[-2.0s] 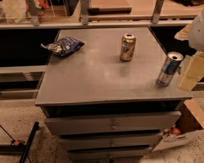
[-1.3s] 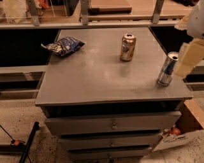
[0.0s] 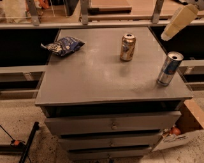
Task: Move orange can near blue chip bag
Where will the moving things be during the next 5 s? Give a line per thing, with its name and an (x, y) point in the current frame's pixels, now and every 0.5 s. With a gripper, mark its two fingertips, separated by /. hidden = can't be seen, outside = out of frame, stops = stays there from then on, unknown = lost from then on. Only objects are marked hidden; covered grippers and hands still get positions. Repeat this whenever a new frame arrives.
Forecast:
robot gripper: (164, 39)/(164, 34) (154, 43)/(156, 36) (144, 47)/(149, 38) (138, 50)/(143, 40) (131, 53)/(137, 42) (125, 55)/(131, 42) (122, 56)/(128, 41) (122, 52)/(126, 41) (123, 47)/(126, 41) stops

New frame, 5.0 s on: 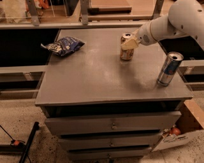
orange can: (127, 46) (123, 42) (120, 34) (115, 31) (108, 32) (102, 34) (99, 34) (97, 34) (95, 35) (95, 38) (94, 41)
robot gripper: (122, 47)/(125, 41) (117, 43)/(121, 37) (114, 35)/(117, 29) (110, 32)/(113, 26) (103, 32)/(106, 27) (97, 34)/(100, 28) (94, 34)/(97, 29) (92, 34)/(95, 28) (90, 36)/(93, 30) (89, 39)/(92, 33) (89, 41)/(92, 35)

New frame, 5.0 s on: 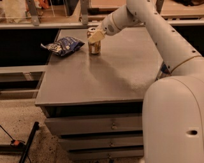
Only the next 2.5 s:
robot gripper: (89, 41)/(92, 35) (88, 43)/(91, 37) (87, 47)/(91, 36) (90, 48)/(94, 36) (93, 48)/(96, 36) (95, 47)/(98, 36)

